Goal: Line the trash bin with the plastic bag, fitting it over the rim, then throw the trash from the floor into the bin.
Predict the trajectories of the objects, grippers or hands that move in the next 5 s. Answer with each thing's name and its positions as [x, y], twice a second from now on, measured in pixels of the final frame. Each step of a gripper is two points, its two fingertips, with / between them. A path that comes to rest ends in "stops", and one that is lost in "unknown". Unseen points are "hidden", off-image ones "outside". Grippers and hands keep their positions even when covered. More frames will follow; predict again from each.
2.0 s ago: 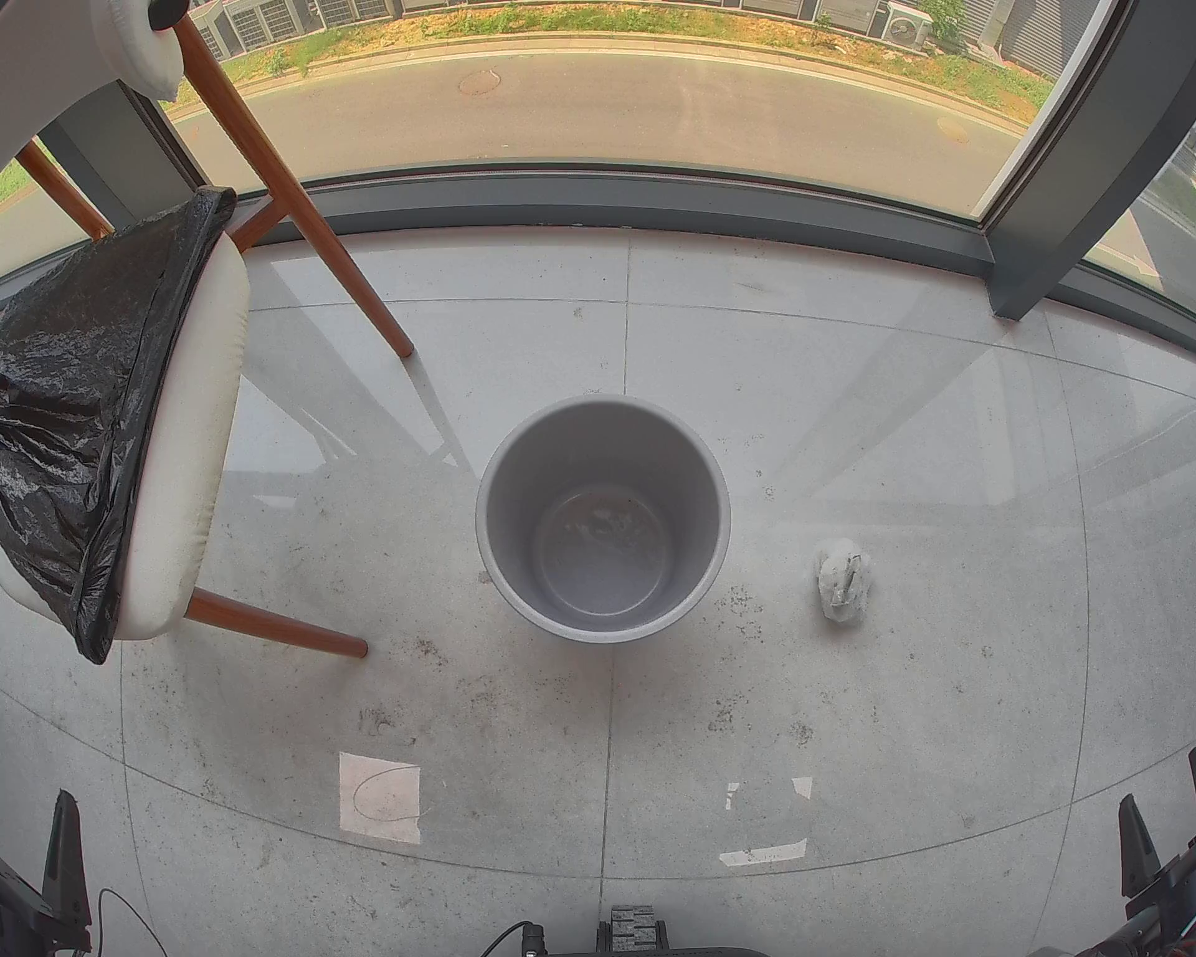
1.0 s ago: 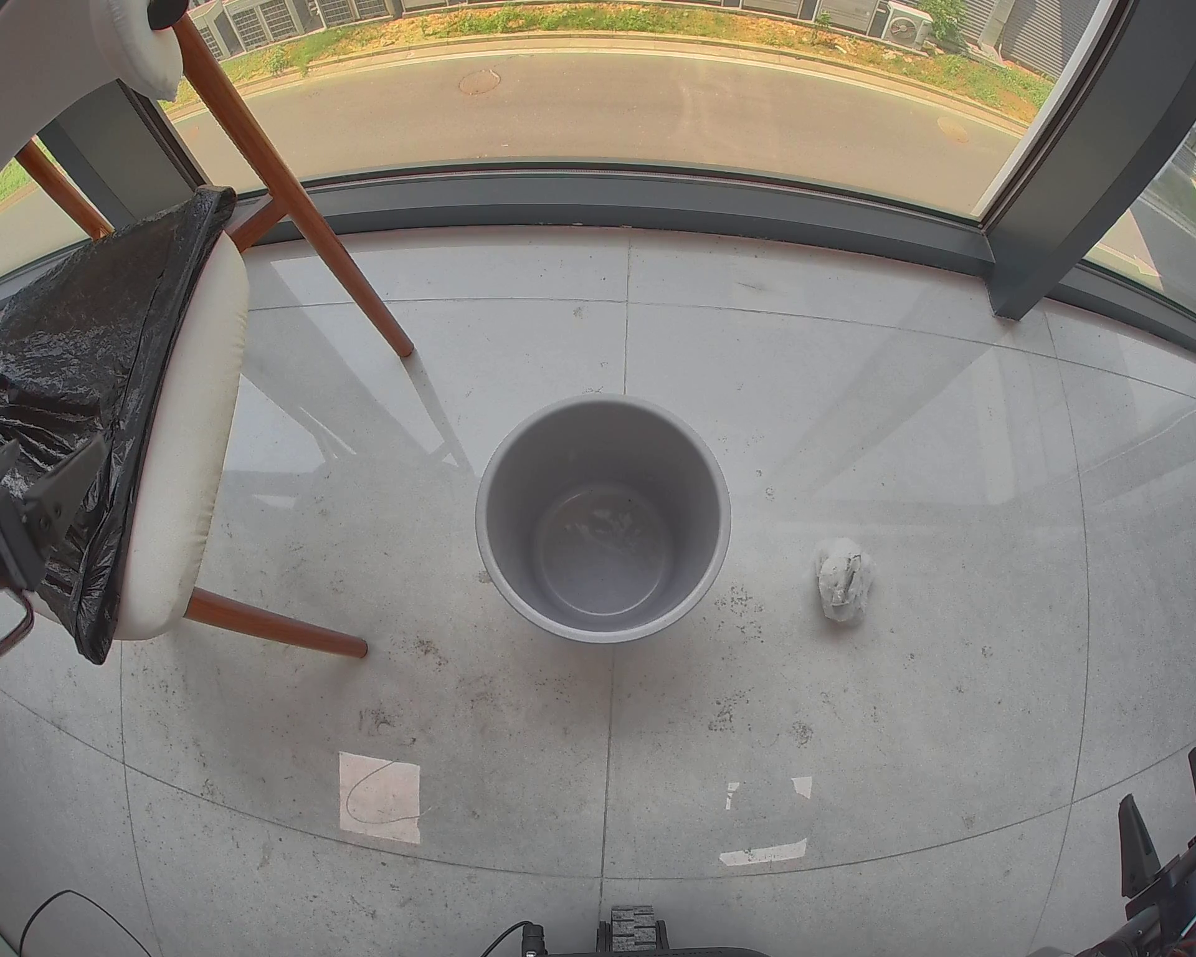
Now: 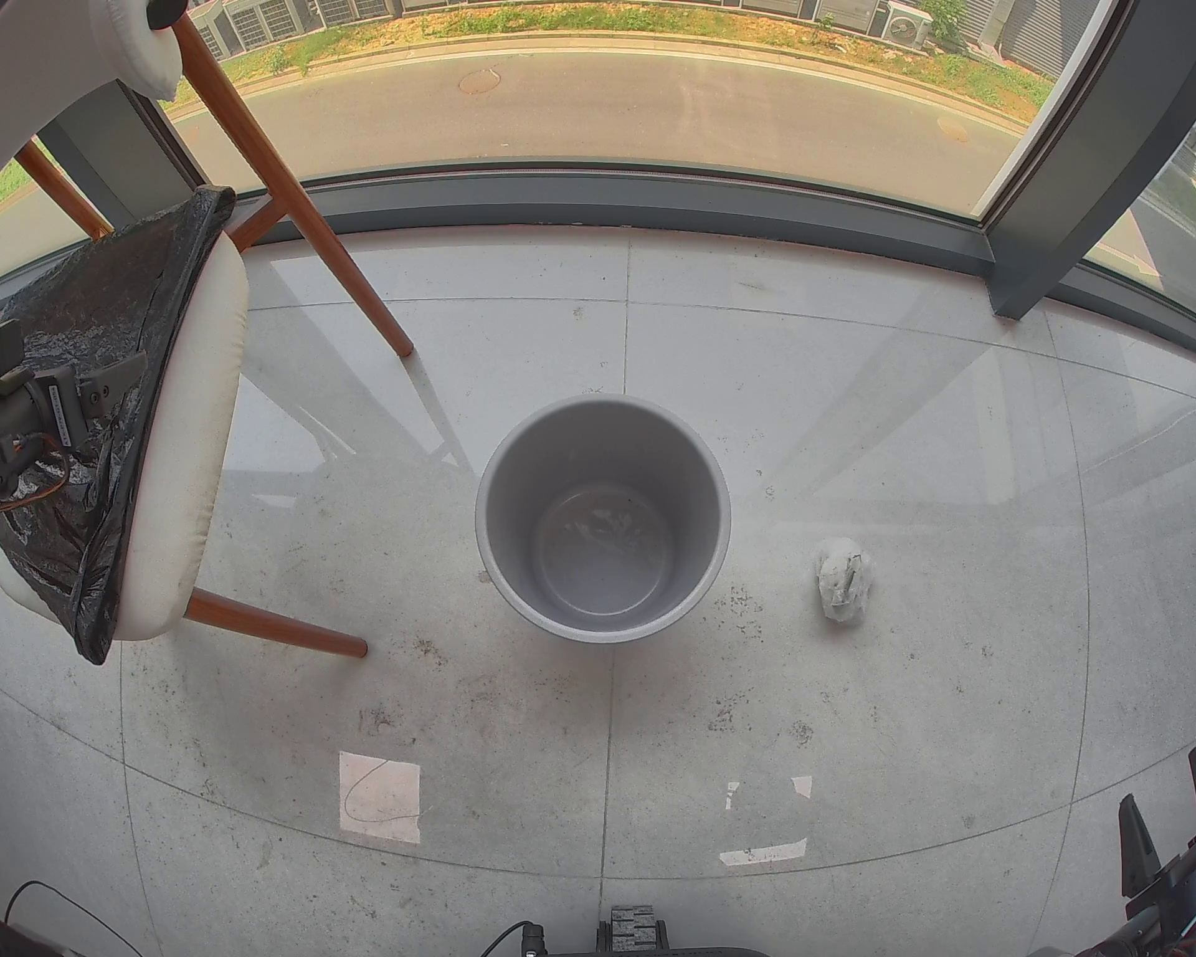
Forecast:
black plastic bag: [90, 402] [90, 402] [93, 404] [104, 414] [106, 411] [131, 409] [196, 397] [322, 371] [443, 380] [593, 450] [624, 490]
robot's left gripper: [73, 371]/[140, 360] [125, 379]/[194, 372] [130, 401]/[189, 395] [153, 413]/[157, 413] [142, 362]/[144, 358] [134, 380]/[134, 375] [194, 384]/[192, 382] [358, 382]/[358, 380] [540, 302]/[541, 296] [664, 347]/[666, 341] [671, 422]/[674, 418]

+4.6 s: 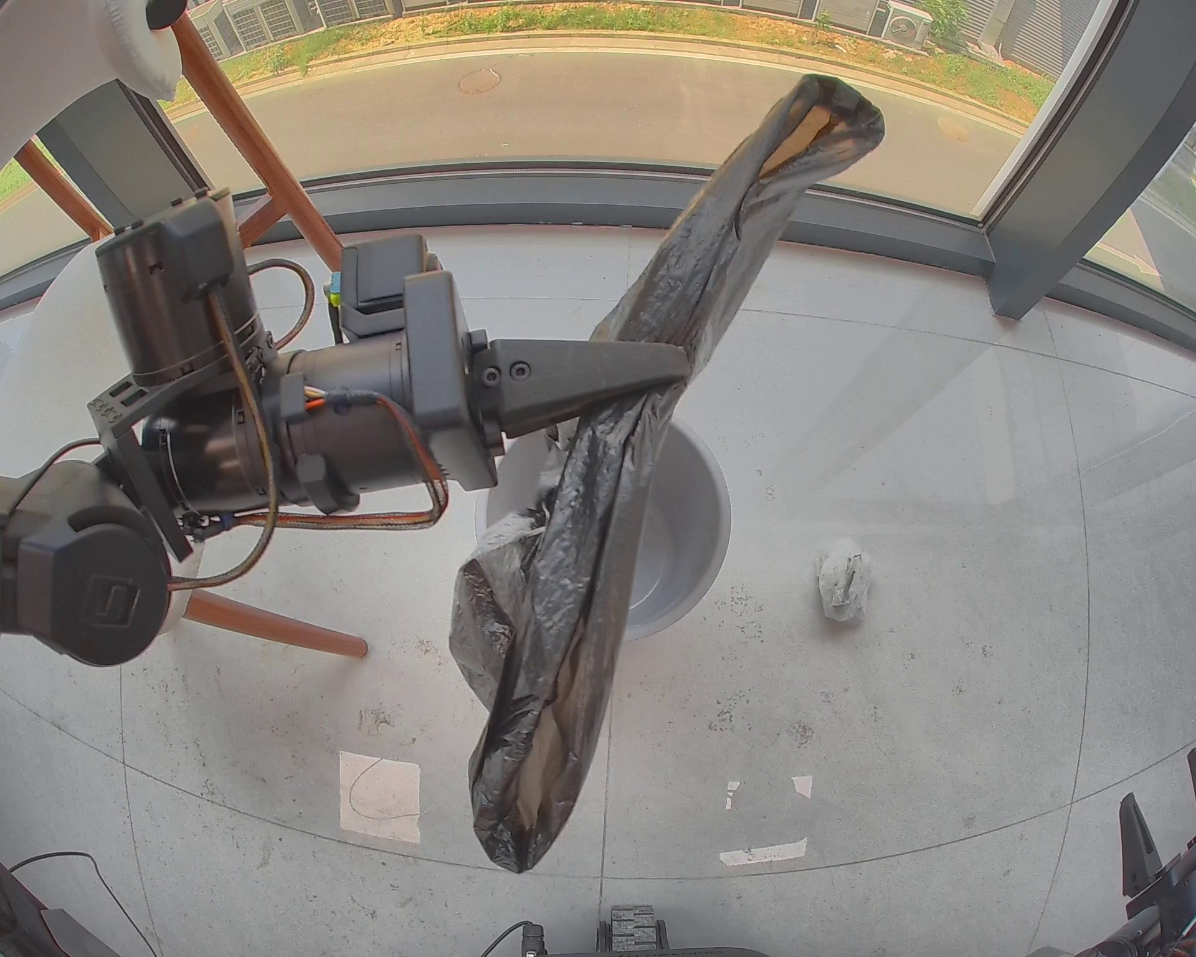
black plastic bag: [624, 467] [624, 495] [628, 525] [645, 550] [663, 566] [670, 578] [672, 589] [671, 589] [669, 587] [673, 579] [668, 567]
robot's left gripper: [676, 365]/[678, 360] [663, 435]/[666, 433] [653, 506]/[656, 506] [668, 555]/[671, 556] [697, 580]/[701, 581] [702, 618]/[706, 619] [702, 629]/[706, 631] [701, 628]/[705, 630] [704, 624]/[708, 626] [709, 623]/[713, 625] [698, 614]/[702, 615]
robot's right gripper: [1128, 796]/[1190, 757] [1128, 796]/[1190, 757] [1128, 796]/[1190, 757] [1167, 760]/outside [1181, 651]/[1179, 647] [1091, 543]/[1074, 609] [949, 447]/[962, 563] [866, 440]/[911, 546] [823, 402]/[877, 494] [764, 403]/[828, 489] [773, 460]/[779, 466]

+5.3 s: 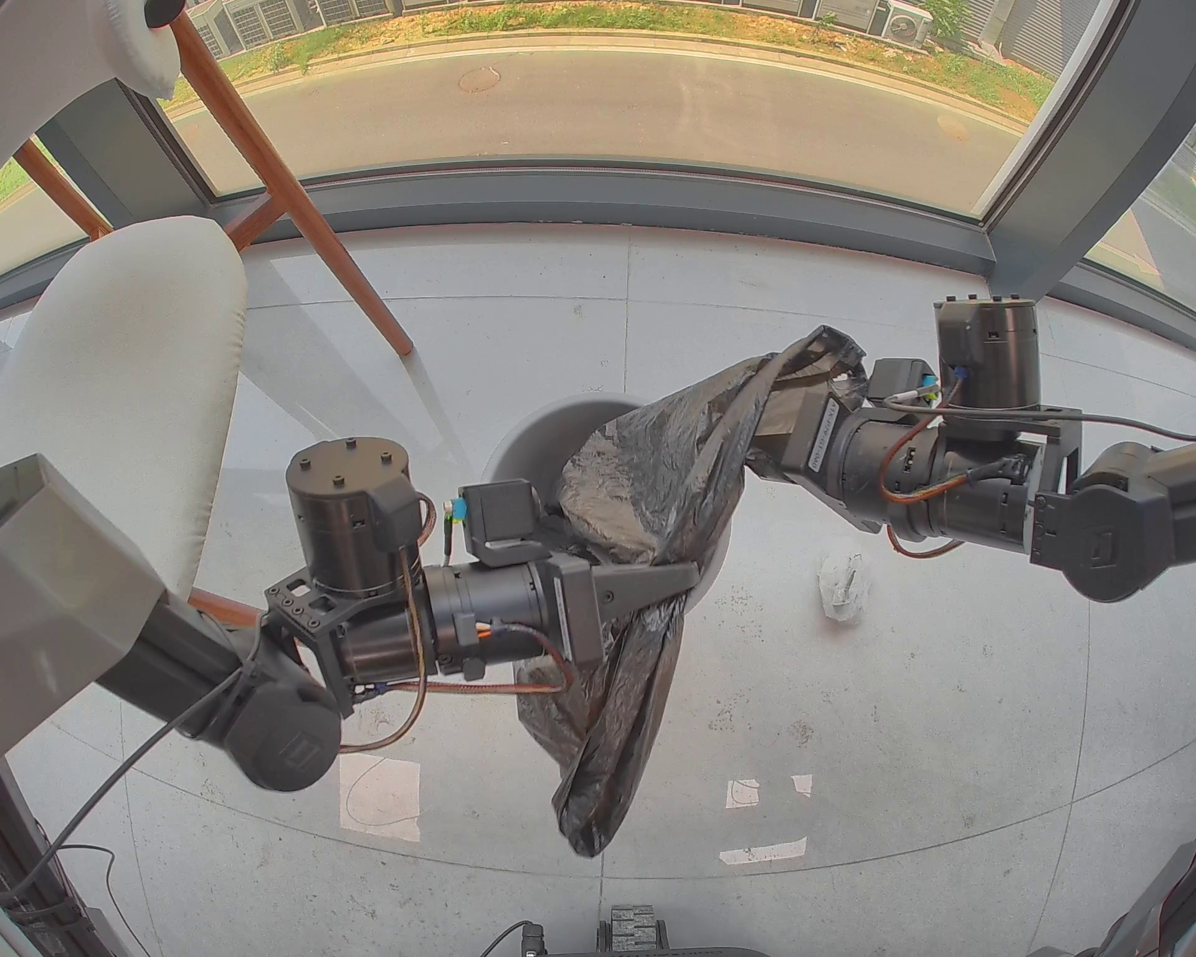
black plastic bag: [662, 546] [662, 505] [666, 515] [669, 523] [674, 518] [677, 516] [679, 518] [680, 522] stops
robot's left gripper: [687, 570]/[691, 571] [682, 494]/[688, 493] [644, 541]/[717, 538] [671, 552]/[743, 562] [682, 545]/[751, 555] [732, 560]/[735, 561] [703, 528]/[706, 529] [685, 532]/[702, 535] [691, 558]/[779, 611] [698, 540]/[771, 613] [720, 585]/[724, 589]
robot's right gripper: [743, 451]/[747, 453] [738, 440]/[741, 441] [760, 441]/[763, 443] [756, 437]/[759, 438] [763, 415]/[766, 416] [763, 414]/[766, 415] [758, 416]/[761, 418] [760, 424]/[763, 425] [762, 441]/[765, 442] stops

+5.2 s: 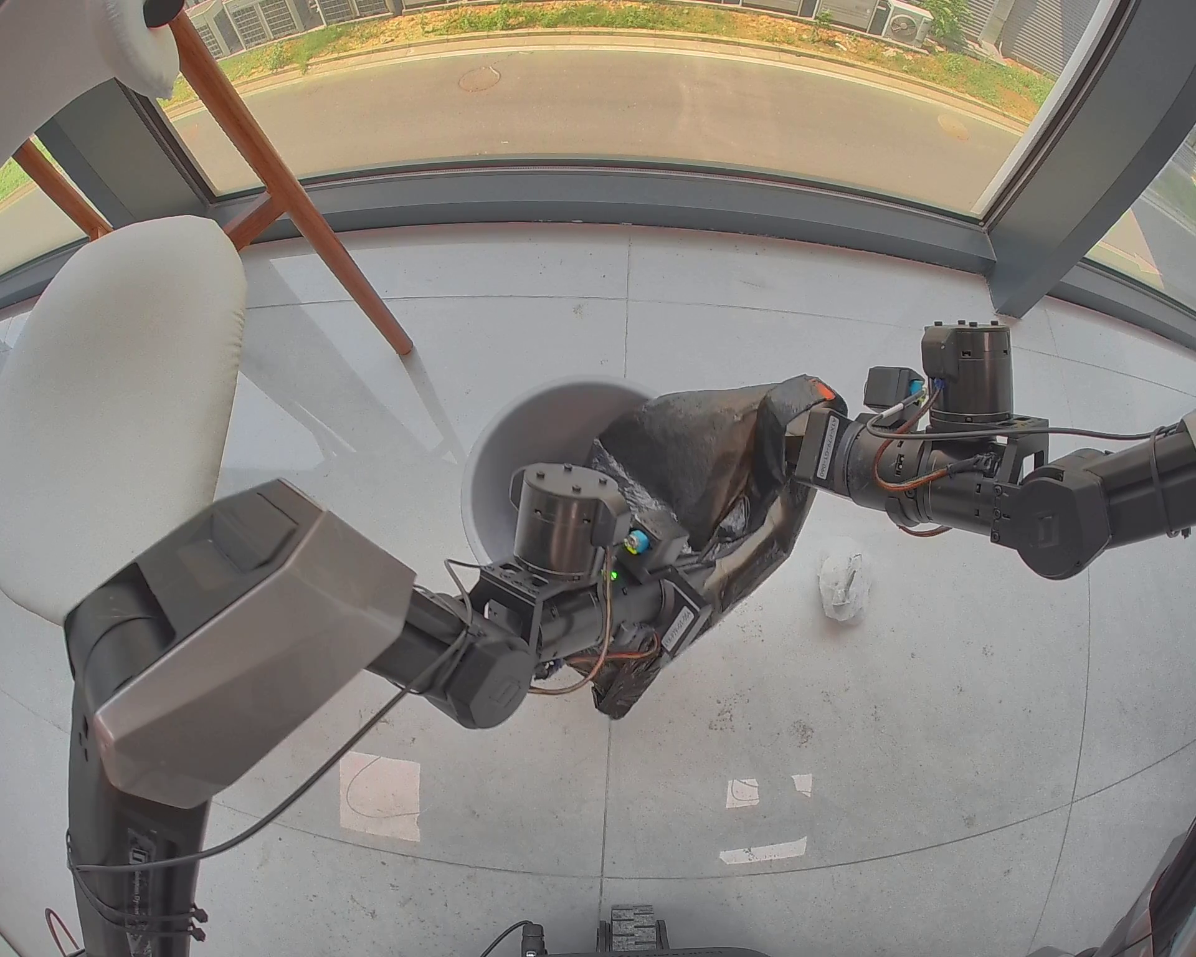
black plastic bag: [691, 523] [691, 495] [665, 496] [661, 461] [642, 452] [617, 452] [605, 482] [585, 510] stops
robot's left gripper: [704, 560]/[708, 564] [686, 481]/[691, 484] [608, 445]/[613, 446] [584, 387]/[589, 385] [564, 369]/[568, 366] [523, 395]/[528, 393] [504, 456]/[508, 454] [445, 540]/[449, 538] [389, 561]/[466, 518] [425, 541]/[507, 499] [408, 500]/[483, 443]
robot's right gripper: [766, 449]/[769, 450] [763, 456]/[766, 457] [770, 439]/[773, 440] [755, 383]/[758, 384] [702, 383]/[750, 400] [727, 396]/[796, 423] [787, 417]/[854, 446] [811, 437]/[876, 465] [834, 474]/[898, 498] [970, 501]/[1021, 520] [917, 535]/[969, 547]

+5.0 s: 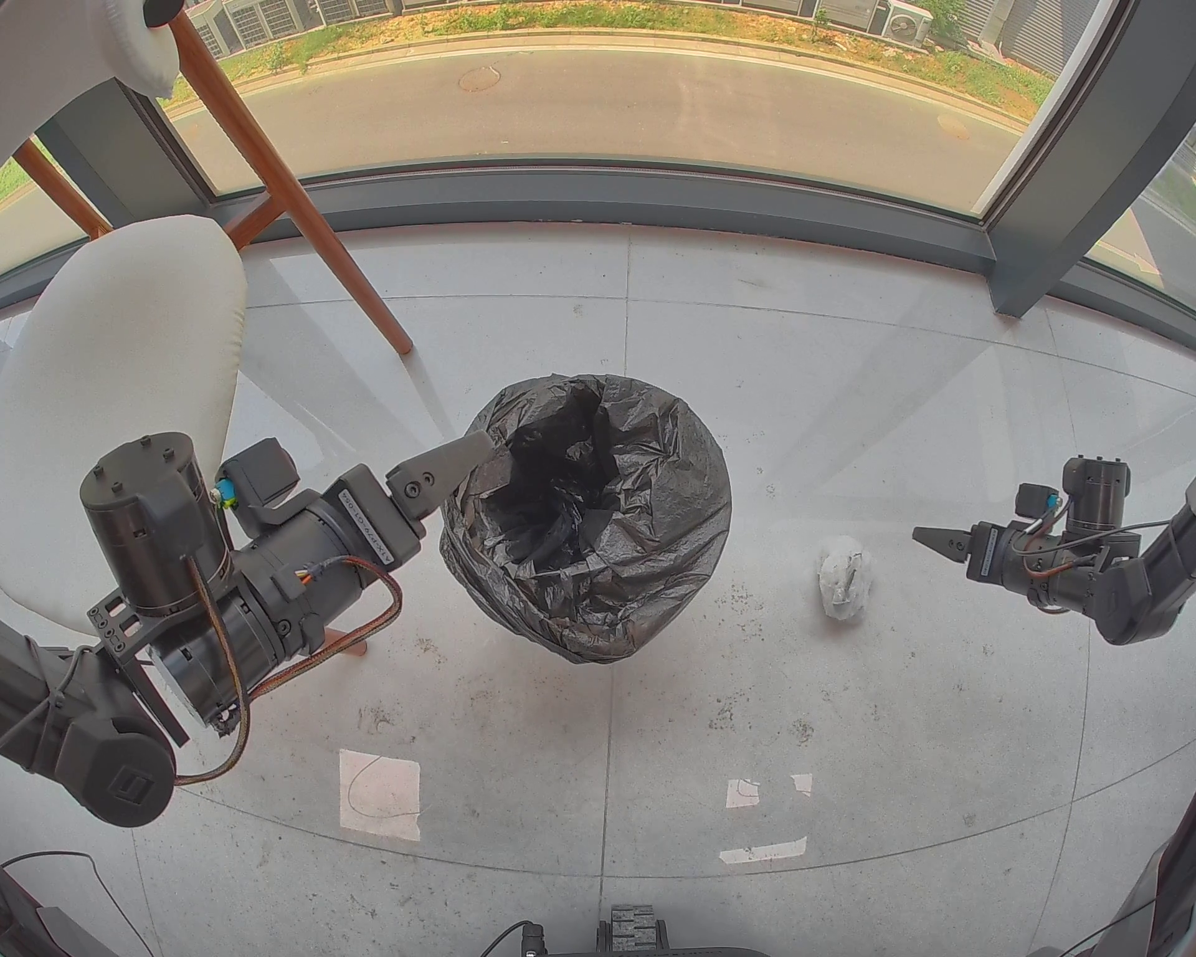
black plastic bag: [585, 516] [587, 465] [587, 459] [587, 458] [587, 458] [587, 458] [588, 453] stops
crumpled white trash: [843, 581] [843, 542] [841, 537] [847, 517] [887, 429] [753, 348] [677, 376] [626, 431] [605, 452] stops
gray trash bin: [602, 520] [600, 462] [600, 452] stops
robot's left gripper: [408, 500]/[483, 443] [407, 502]/[483, 447] [397, 529]/[472, 485] [387, 546]/[461, 504] [369, 541]/[440, 497] [335, 518]/[401, 469] [308, 484]/[369, 428] [252, 436]/[309, 376] [133, 424]/[183, 365] [99, 593]/[143, 575] [131, 817]/[206, 868]
robot's right gripper: [917, 535]/[969, 547] [870, 515]/[924, 525] [830, 495]/[886, 507] [820, 523]/[839, 526] [883, 429]/[888, 431] [753, 308]/[758, 312] [665, 216]/[673, 221] [678, 175]/[746, 229] [1063, 298]/[1105, 336] [1190, 629]/outside [1149, 762]/outside

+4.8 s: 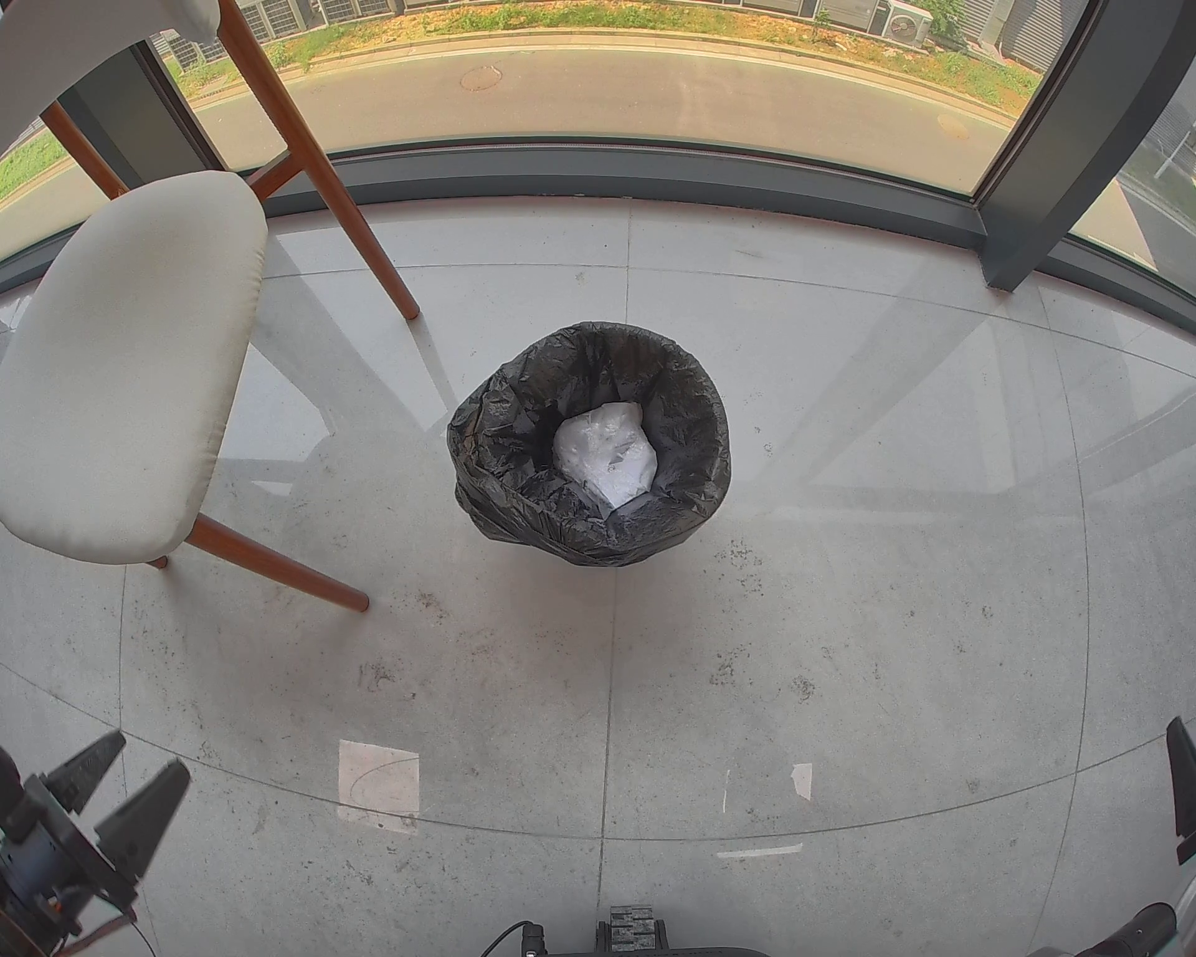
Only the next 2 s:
robot's left gripper: [122, 736]/[180, 763] [89, 828]/[175, 877] [64, 807]/[150, 855] [35, 797]/[115, 826] [62, 808]/[149, 853]
robot's right gripper: [1175, 720]/outside [1129, 792]/[1191, 754] stops

